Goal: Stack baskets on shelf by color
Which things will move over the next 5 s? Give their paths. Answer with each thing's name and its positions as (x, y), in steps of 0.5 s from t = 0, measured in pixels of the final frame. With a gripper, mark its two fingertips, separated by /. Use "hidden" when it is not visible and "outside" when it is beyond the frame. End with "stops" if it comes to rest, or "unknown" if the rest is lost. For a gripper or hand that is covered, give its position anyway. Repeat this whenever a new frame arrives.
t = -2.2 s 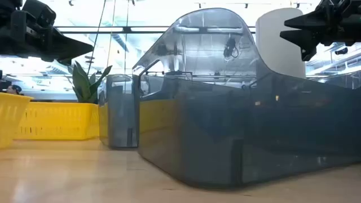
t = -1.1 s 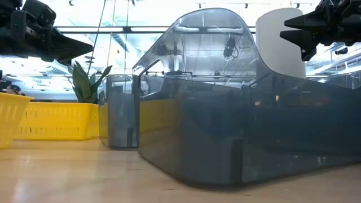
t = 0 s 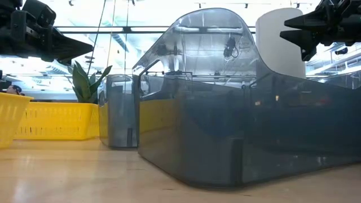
robot's left gripper: (93, 49)/(92, 48) (93, 49)/(92, 48) (93, 38)/(92, 37) (94, 42)/(93, 42) (79, 75)/(80, 70) (76, 93)/(81, 91) (78, 103)/(83, 101) (80, 102)/(85, 100) (76, 96)/(79, 95) (70, 114)/(71, 115) (66, 122)/(67, 124)

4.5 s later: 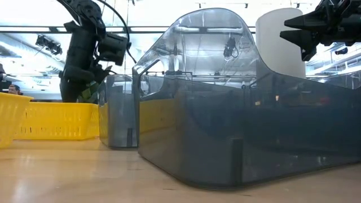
yellow plastic basket: hidden hidden hidden hidden (51, 54) (51, 61) (51, 74) (51, 87) (50, 87) (50, 86) (48, 93)
robot's left gripper: (70, 114)/(71, 115) (66, 122)/(67, 124) (59, 122)/(59, 122) (70, 93)/(70, 93) (63, 51)/(63, 50) (43, 61)/(43, 61) (43, 84)/(42, 84) (49, 87)/(48, 87) (47, 86)/(47, 86) (46, 86)/(46, 86) (41, 94)/(41, 94)

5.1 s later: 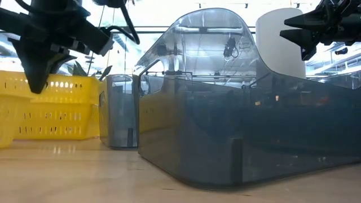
yellow plastic basket: (47, 95) (50, 117) stops
yellow plastic basket: (10, 119) (10, 119) (10, 119) (10, 119) (9, 119) (5, 114) (7, 79) (27, 70) (46, 72) (46, 80) (45, 88)
robot's left gripper: (39, 95)/(38, 95) (24, 87)/(8, 86) outside outside outside outside outside (16, 29)/(16, 29) (44, 74)/(43, 74) (51, 79)/(50, 79) (47, 80)/(47, 80)

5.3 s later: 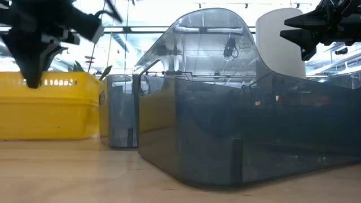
yellow plastic basket: (49, 117) (44, 117) (44, 117) (44, 117) (43, 117) (38, 116) (37, 117) (37, 117) (37, 117) (37, 117) (77, 89)
yellow plastic basket: (49, 121) (44, 121) (44, 121) (44, 121) (43, 121) (38, 120) (37, 121) (37, 121) (37, 121) (37, 121) (76, 94)
yellow plastic basket: (45, 92) (44, 109) (44, 112) (44, 112) (43, 112) (38, 111) (38, 112) (38, 112) (38, 112) (37, 112) (77, 85)
robot's left gripper: (35, 90)/(34, 90) (38, 90)/(30, 93) (47, 83)/(41, 84) (50, 95)/(45, 97) (8, 111)/outside outside (23, 65)/(7, 67) (47, 86)/(59, 89) (50, 121)/(60, 123) (52, 123)/(55, 124) (76, 86)/(76, 86)

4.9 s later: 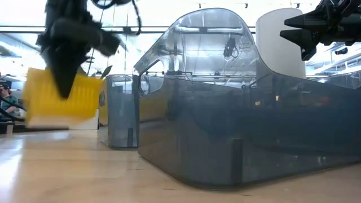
yellow plastic basket: (63, 99) (133, 51) (161, 85) hidden hidden hidden hidden hidden hidden hidden hidden
yellow plastic basket: (62, 103) (133, 56) (161, 89) hidden hidden hidden hidden hidden hidden hidden hidden
yellow plastic basket: (63, 94) (132, 47) (161, 81) hidden hidden hidden hidden hidden hidden hidden hidden
robot's left gripper: (66, 100)/(67, 100) (134, 46)/(134, 46) (165, 73)/(165, 73) (167, 106)/(167, 106) (158, 106)/(158, 108) (155, 97)/(156, 99) (168, 89)/(170, 91) (194, 82)/(197, 81) (190, 84)/(194, 84) (185, 89)/(189, 90) (182, 93)/(186, 95)

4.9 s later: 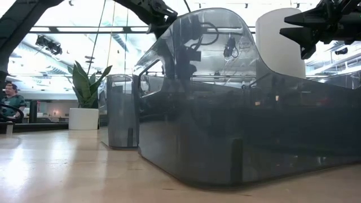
robot's left gripper: (184, 91)/(188, 93) (178, 93)/(182, 96) (184, 89)/(187, 91) (175, 91)/(177, 92) (178, 90)/(179, 90) (178, 38)/(178, 37) outside outside (94, 3)/(94, 3) (92, 18)/(92, 18) (93, 21)/(92, 20)
robot's right gripper: (284, 21)/(278, 31) (284, 21)/(278, 32) (284, 21)/(278, 32) (284, 21)/(278, 32) (284, 21)/(278, 32) (284, 21)/(278, 32) (284, 21)/(278, 32) (284, 21)/(278, 32) (284, 21)/(278, 32) (286, 6)/(280, 19) (277, 9)/(272, 23)

